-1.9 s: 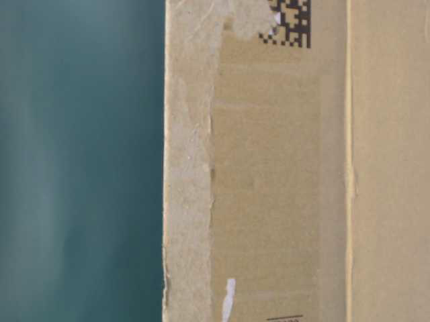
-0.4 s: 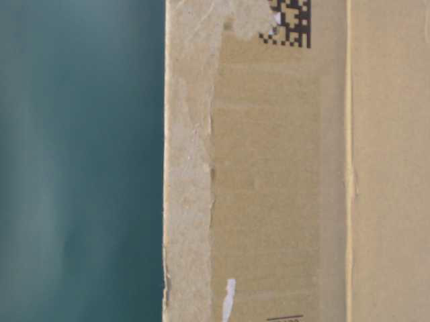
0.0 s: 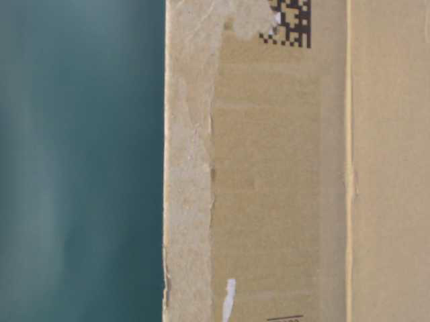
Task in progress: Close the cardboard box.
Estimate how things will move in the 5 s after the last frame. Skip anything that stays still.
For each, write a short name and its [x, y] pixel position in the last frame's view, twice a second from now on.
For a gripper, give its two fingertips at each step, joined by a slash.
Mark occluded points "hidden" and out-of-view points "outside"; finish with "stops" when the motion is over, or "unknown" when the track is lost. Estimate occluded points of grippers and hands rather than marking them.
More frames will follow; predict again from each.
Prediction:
cardboard box: [297, 161] [297, 161] [297, 161] [297, 161] [297, 161] [297, 161] [297, 161] [297, 161] [297, 161] [301, 161] [332, 165]
left gripper: outside [232, 263]/[235, 267] [254, 218]/[256, 222] [258, 191]/[262, 195] [263, 164]/[267, 168] [267, 142]/[271, 145] stops
right gripper: outside [243, 84]/[247, 79] [267, 100]/[272, 96] [267, 101]/[272, 96] [266, 101]/[271, 96] [254, 100]/[259, 95] [187, 97]/[194, 93] [83, 46]/[95, 44] outside [236, 26]/[249, 22] [292, 50]/[303, 45]

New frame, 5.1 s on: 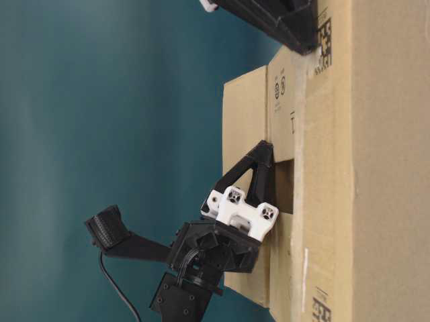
cardboard box: [338, 166] [334, 167] [327, 168] [326, 168] [320, 169] [320, 169] [347, 164] stops
left gripper: [264, 141]/[271, 145] [223, 148]/[230, 152] [157, 163]/[164, 167] [215, 187]/[218, 191] [207, 187]/[210, 192] [215, 205]/[217, 211] [262, 221]/[265, 228] [277, 218]/[283, 224] [271, 227]/[279, 234] [264, 266]/[274, 273] [271, 291]/[282, 297]
right gripper: [304, 55]/[315, 50] [305, 60]/[316, 54] [304, 62]/[316, 56] [303, 63]/[315, 57] [301, 64]/[313, 59] [298, 67]/[310, 62] [295, 70]/[306, 64] [286, 76]/[296, 70] [284, 77]/[294, 71] stops

